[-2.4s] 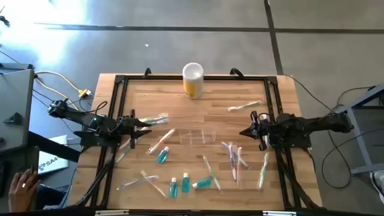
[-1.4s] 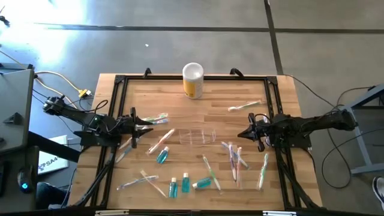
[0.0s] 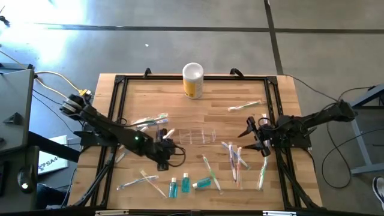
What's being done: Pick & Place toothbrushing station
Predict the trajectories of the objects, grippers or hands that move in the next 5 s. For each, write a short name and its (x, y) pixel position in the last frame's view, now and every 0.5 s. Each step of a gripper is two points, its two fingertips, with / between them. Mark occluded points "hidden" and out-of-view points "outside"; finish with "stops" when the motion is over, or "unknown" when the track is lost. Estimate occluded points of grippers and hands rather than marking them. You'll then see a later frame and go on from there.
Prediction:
small teal mouthwash bottle: hidden hidden hidden (163, 155) (163, 156) (163, 156) (164, 157) (171, 153) (180, 147) (191, 142) (215, 138)
robot's left gripper: (174, 147)/(175, 152) (168, 146)/(171, 149) (167, 149)/(171, 152) (167, 146)/(170, 149) (166, 144)/(173, 150) (164, 148)/(172, 154) (165, 151)/(168, 154) (170, 153)/(172, 155) (188, 148)/(190, 152) (195, 127)/(198, 130) (223, 128)/(226, 132)
robot's right gripper: (242, 148)/(237, 138) (245, 156)/(239, 147) (247, 162)/(241, 153) (248, 163)/(242, 154) (248, 166)/(242, 157) (248, 165)/(241, 156) (248, 165)/(241, 156) (248, 165)/(241, 157) (249, 163)/(242, 154) (249, 152)/(245, 140) (230, 144)/(230, 133)

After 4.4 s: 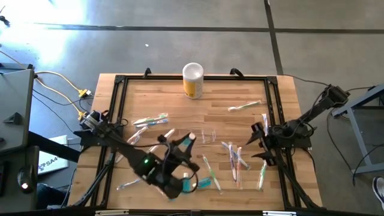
small teal mouthwash bottle: (187, 143) (210, 139) (221, 136) (222, 136) (221, 137) (221, 142) (223, 149) stops
robot's left gripper: (192, 131)/(195, 134) (220, 128)/(223, 132) (226, 128)/(229, 131) (226, 128)/(229, 132) (226, 129)/(231, 136) (220, 141)/(225, 154) (222, 147)/(225, 160) (219, 142)/(221, 155) (220, 138)/(222, 150) (222, 140)/(223, 151) (222, 141)/(223, 151)
robot's right gripper: (251, 155)/(246, 144) (232, 147)/(231, 135) (221, 141)/(222, 130) (216, 139)/(217, 131) (216, 138)/(216, 136) (217, 144)/(217, 141) (217, 153)/(217, 150) (216, 150)/(216, 148) stops

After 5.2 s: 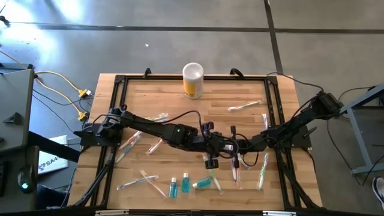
small teal mouthwash bottle: (223, 147) (223, 147) hidden hidden hidden hidden hidden hidden hidden hidden (196, 133)
robot's left gripper: (223, 143)/(223, 149) (222, 144)/(222, 149) (213, 144)/(214, 148) (201, 128)/(202, 131) (191, 124)/(193, 128) (180, 114)/(182, 118) (197, 126)/(198, 129) (198, 127)/(199, 131) (197, 126)/(198, 130) (197, 129)/(199, 132) (198, 129)/(199, 133)
robot's right gripper: (215, 149)/(215, 146) (215, 150)/(215, 147) (215, 150)/(216, 138) (216, 151)/(217, 140) (219, 157)/(219, 146) (221, 160)/(222, 149) (224, 164)/(223, 153) stops

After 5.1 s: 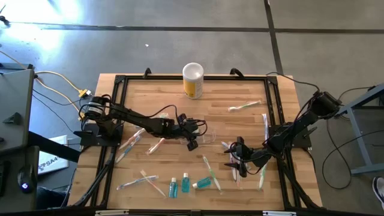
wrapped white toothbrush: (161, 141) (161, 141) (161, 141) (161, 141) (161, 141) (161, 141) (161, 141) (160, 142) (162, 143) (175, 145) (187, 147)
robot's left gripper: (197, 129)/(199, 134) (198, 130)/(200, 135) (199, 128)/(201, 133) (201, 125)/(203, 132) (169, 133)/(173, 139) (165, 134)/(168, 139) (165, 134)/(168, 138) (165, 137)/(167, 139) (161, 138)/(162, 138) (165, 129)/(165, 129) (187, 137)/(187, 137)

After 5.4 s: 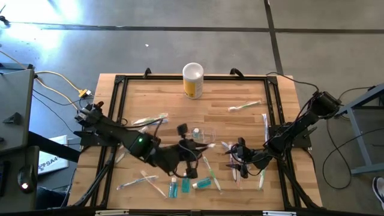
wrapped white toothbrush: (197, 149) (205, 152) (211, 153) (206, 146) (201, 140) (197, 143) (189, 161) (199, 161) (200, 160) stops
robot's left gripper: (210, 146)/(210, 146) (226, 145)/(226, 145) (221, 151)/(221, 151) (221, 158)/(221, 158) (214, 133)/(214, 133) (206, 145)/(206, 145) (206, 164)/(206, 164) (212, 164)/(212, 164) (214, 163)/(214, 163) (212, 161)/(212, 161) (214, 158)/(214, 158)
robot's right gripper: (226, 165)/(225, 154) (226, 167)/(226, 156) (219, 159)/(220, 148) (222, 158)/(220, 147) (219, 137)/(221, 126) (218, 142)/(219, 131) (222, 157)/(222, 144) (221, 155)/(221, 142) (215, 152)/(214, 140) (214, 162)/(212, 150) (215, 162)/(213, 150)

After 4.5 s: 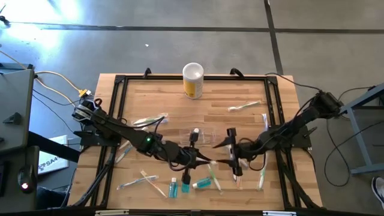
wrapped white toothbrush: (200, 159) (202, 158) (205, 155) (208, 152) (210, 150) (211, 150) (222, 143) (233, 132) (224, 129) (215, 126) (210, 125)
robot's left gripper: (212, 161)/(212, 161) (214, 158)/(214, 158) (215, 155)/(215, 155) (216, 149)/(216, 149) (217, 149)/(217, 149) (217, 148)/(217, 149) (215, 142)/(215, 151) (198, 133)/(201, 142) (194, 135)/(196, 143) stops
robot's right gripper: (214, 162)/(212, 150) (215, 162)/(213, 150) (214, 159)/(211, 147) (213, 159)/(211, 148) (212, 154)/(211, 151) (211, 153)/(210, 151) (216, 153)/(215, 151) (217, 131)/(218, 129) (204, 122)/(204, 120) (202, 119)/(202, 118) (203, 118)/(205, 113)

